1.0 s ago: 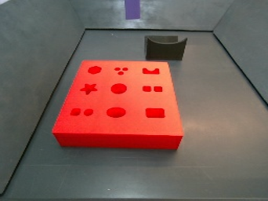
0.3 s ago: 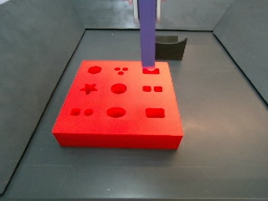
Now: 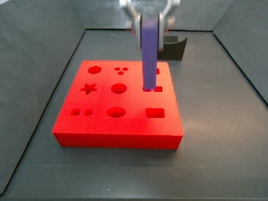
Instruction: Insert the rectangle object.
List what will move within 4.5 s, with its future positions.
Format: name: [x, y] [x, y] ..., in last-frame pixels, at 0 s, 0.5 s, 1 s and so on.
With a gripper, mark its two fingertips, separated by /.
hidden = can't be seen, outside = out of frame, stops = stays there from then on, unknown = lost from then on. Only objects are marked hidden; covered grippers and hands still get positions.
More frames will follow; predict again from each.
purple rectangular block: [149, 55] [144, 72] [147, 76] [162, 80] [160, 85] [162, 86] [161, 88] [159, 92] [162, 100] [163, 111]
gripper: [162, 46]/[136, 47] [156, 67]/[134, 62] [157, 73]/[140, 65] [171, 81]/[157, 71] [164, 86]/[156, 73] [163, 87]/[160, 73] [163, 92]/[161, 79] [156, 94]/[155, 80] [162, 102]/[161, 88] [162, 112]/[162, 97]

